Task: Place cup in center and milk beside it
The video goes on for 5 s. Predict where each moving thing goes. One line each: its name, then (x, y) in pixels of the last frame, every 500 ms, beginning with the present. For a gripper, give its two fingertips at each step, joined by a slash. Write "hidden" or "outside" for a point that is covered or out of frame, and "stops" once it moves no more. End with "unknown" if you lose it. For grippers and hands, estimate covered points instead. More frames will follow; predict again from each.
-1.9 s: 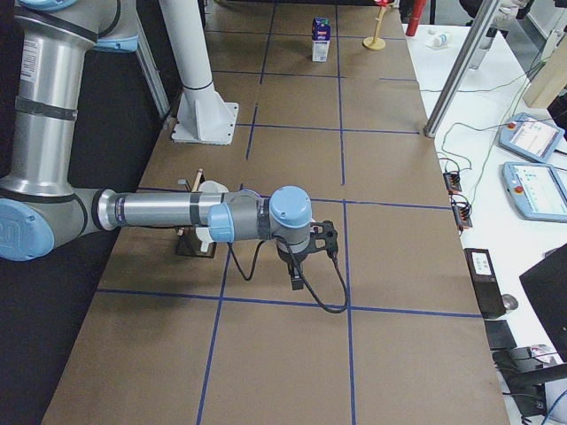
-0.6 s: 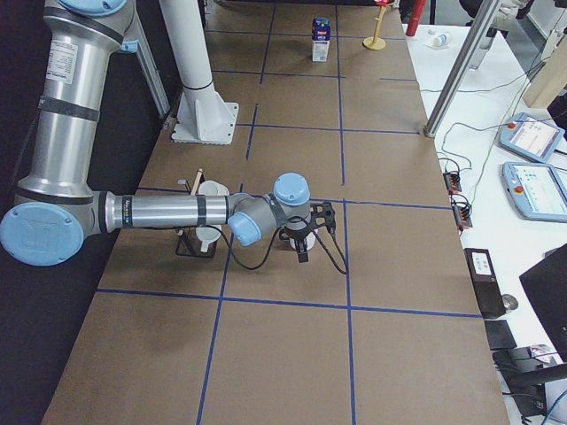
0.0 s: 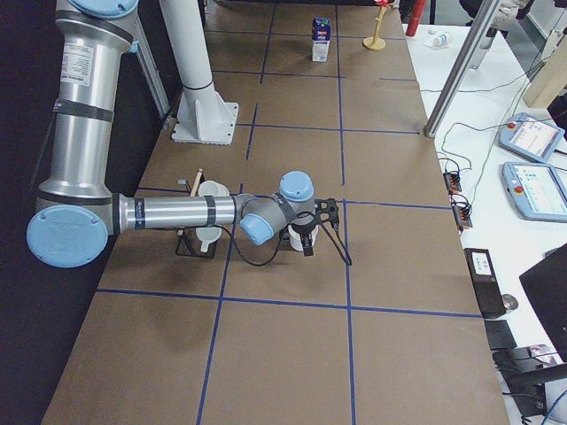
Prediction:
white mug with black handle: (302, 236) (302, 236) (303, 233) (307, 214) (315, 180) (322, 146) (325, 132) stops
robot's right gripper: (306, 229)/(309, 253) (302, 233)/(305, 254) (304, 242)/(305, 245) (319, 220)/(319, 221) (323, 163)/(323, 164) (324, 141)/(324, 142) (325, 137)/(325, 137) (325, 135)/(324, 137) (334, 119)/(331, 133) (352, 130)/(354, 147) (350, 182)/(359, 204)

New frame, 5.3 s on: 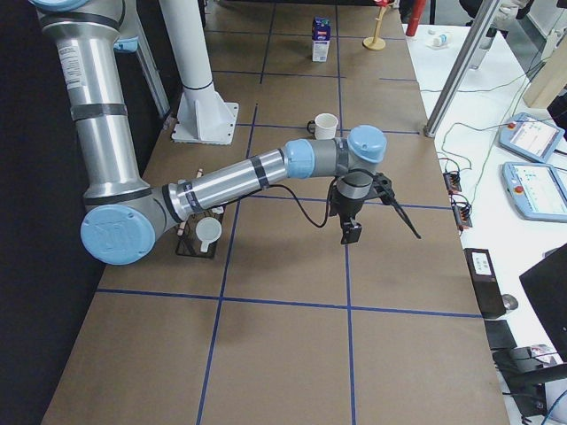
blue and white milk carton: (321, 40) (321, 40) (321, 40) (321, 40) (321, 40) (322, 43) (328, 53) (334, 64) (332, 80) (328, 97) (327, 100)
robot's left gripper: outside (327, 2)/(328, 8) (324, 11)/(324, 19) (322, 17)/(322, 26) (321, 23)/(321, 32) (323, 28)/(323, 32) (335, 30)/(335, 34) (336, 60)/(336, 65) (329, 81)/(328, 86) (329, 89)/(328, 95) (331, 80)/(330, 92)
robot's right gripper: (334, 215)/(345, 240) (315, 238)/(325, 266) (311, 239)/(321, 267) stops

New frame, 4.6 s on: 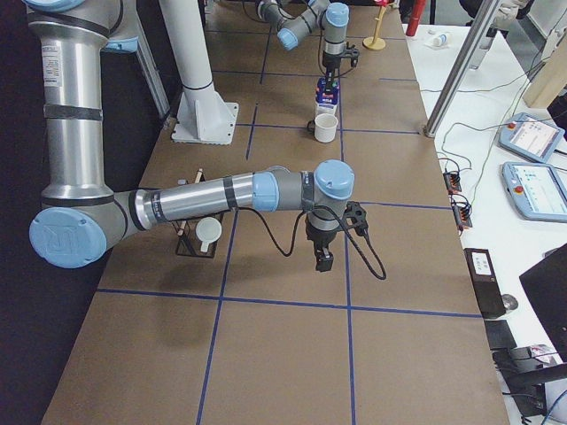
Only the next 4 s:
robot's left gripper: (329, 90)/(328, 95) (333, 76)/(332, 88) (345, 45)/(342, 55) (352, 7)/(346, 15) outside outside outside stops
robot's right gripper: (311, 240)/(320, 268) (311, 239)/(320, 267) (311, 240)/(320, 268) (301, 253)/(307, 282) (297, 257)/(302, 287) stops

